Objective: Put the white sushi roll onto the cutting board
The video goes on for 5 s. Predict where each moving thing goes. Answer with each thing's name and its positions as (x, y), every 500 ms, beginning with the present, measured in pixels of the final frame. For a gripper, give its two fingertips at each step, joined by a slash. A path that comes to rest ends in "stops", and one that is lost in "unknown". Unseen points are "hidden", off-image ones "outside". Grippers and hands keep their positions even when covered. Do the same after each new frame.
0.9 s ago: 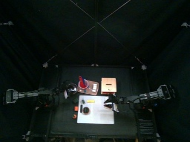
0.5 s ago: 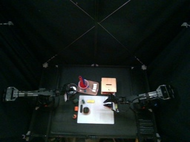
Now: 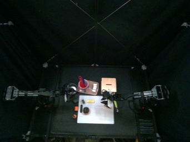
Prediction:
robot's right gripper: (101, 103)/(102, 99) (94, 95)/(96, 91) (89, 92)/(93, 89) (90, 89)/(94, 86) (90, 89)/(95, 86) (90, 89)/(95, 86) (90, 89)/(96, 87) (91, 89)/(97, 88) (91, 89)/(96, 88) (90, 89)/(95, 88) (89, 91)/(94, 89)

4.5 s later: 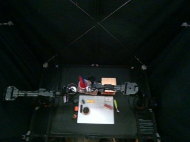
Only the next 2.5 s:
white sushi roll: hidden hidden hidden (90, 105) (91, 109) (93, 113)
robot's right gripper: (90, 89)/(95, 88) (89, 91)/(94, 89) (88, 99)/(93, 97) (90, 105)/(95, 102) (93, 111)/(97, 109) (94, 114)/(99, 112)

